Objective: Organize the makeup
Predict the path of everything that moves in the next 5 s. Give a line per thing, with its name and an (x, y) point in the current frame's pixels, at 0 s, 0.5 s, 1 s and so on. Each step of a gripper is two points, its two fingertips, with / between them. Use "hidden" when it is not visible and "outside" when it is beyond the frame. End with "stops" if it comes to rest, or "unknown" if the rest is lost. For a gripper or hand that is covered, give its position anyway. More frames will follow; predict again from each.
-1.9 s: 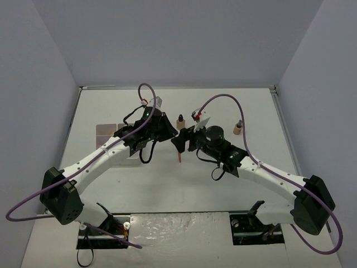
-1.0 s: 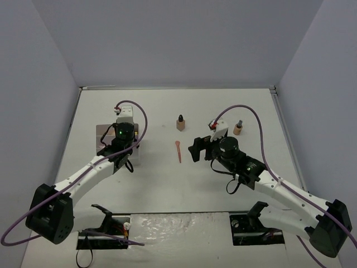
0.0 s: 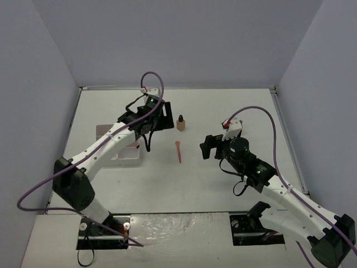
coral makeup brush: (178, 151) (178, 151) (178, 151) (167, 151) hidden hidden hidden hidden (123, 143) hidden hidden
robot's left gripper: (155, 125)/(170, 123) (172, 146)/(180, 145) (178, 148)/(181, 148) (168, 145)/(169, 145) (127, 122)/(128, 122) (128, 123)/(129, 123) (125, 130)/(130, 129) (116, 128)/(135, 126) (137, 110)/(156, 113) (168, 111)/(183, 116) (179, 115)/(188, 120)
robot's right gripper: (200, 145)/(219, 140) (204, 146)/(222, 142) (205, 148)/(223, 144) (205, 148)/(224, 144) (204, 149)/(223, 145) (204, 149)/(222, 145) (204, 149)/(222, 145) (195, 148)/(213, 142) (188, 142)/(205, 134) (197, 143)/(214, 135) (198, 147)/(216, 139)

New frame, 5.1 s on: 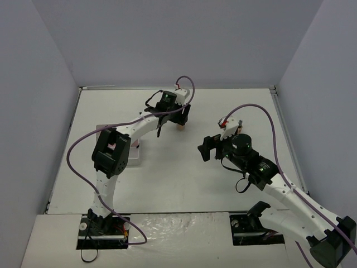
square foundation bottle with black cap: (181, 123) (181, 123) (181, 123) (175, 121) (161, 119) hidden hidden hidden hidden hidden hidden
robot's left gripper: (180, 116)/(188, 120) (183, 117)/(187, 119) (182, 117)/(187, 119) (182, 119)/(184, 120) (158, 112)/(161, 113) (129, 134)/(133, 134) (120, 143)/(123, 142) (118, 147)/(121, 146) (119, 147)/(123, 146) (120, 149)/(124, 148) (121, 150)/(125, 149)

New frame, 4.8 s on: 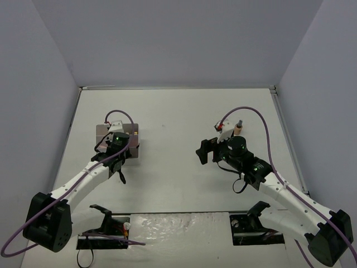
round foundation bottle with silver pump: (238, 128) (238, 128) hidden (238, 128) (238, 128) (238, 128) hidden hidden hidden hidden (167, 168)
robot's left gripper: (121, 150)/(124, 149) (120, 150)/(126, 149) (108, 142)/(126, 136) (102, 141)/(123, 138) (103, 147)/(124, 146) (101, 145)/(123, 144) (102, 145)/(123, 144) (103, 145)/(124, 144) (104, 144)/(125, 144) (103, 144)/(124, 143) (107, 146)/(128, 146)
robot's right gripper: (197, 151)/(214, 144) (197, 151)/(214, 144) (203, 134)/(222, 131) (234, 115)/(251, 120) (231, 120)/(246, 124) (232, 122)/(243, 125) (234, 128)/(239, 129) (187, 140)/(192, 138) (166, 169)/(169, 164) (163, 176)/(170, 164) (163, 166)/(174, 149)

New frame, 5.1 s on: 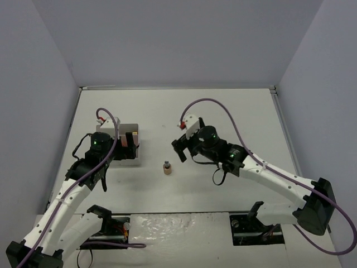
robot's left gripper: (116, 146)/(136, 146) (149, 155)/(167, 161) (160, 157)/(176, 161) (163, 160)/(173, 162) (165, 161)/(172, 163) (168, 163)/(171, 164) (157, 152)/(161, 153) (129, 142)/(132, 141) (128, 145)/(132, 145) (130, 151)/(133, 151) (127, 152)/(136, 151)
robot's right gripper: (175, 148)/(190, 134) (220, 132)/(240, 131) (221, 136)/(241, 137) stops

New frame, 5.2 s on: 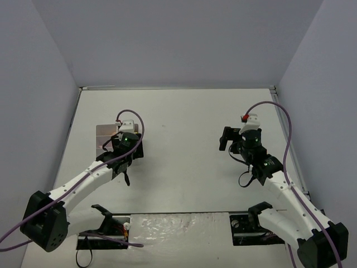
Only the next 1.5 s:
robot's left gripper: (124, 149)/(137, 148) (102, 132)/(124, 129) (46, 148)/(75, 140) (30, 167)/(59, 156)
robot's right gripper: (221, 139)/(240, 140) (223, 128)/(243, 128) (243, 114)/(268, 113) (248, 113)/(274, 111)

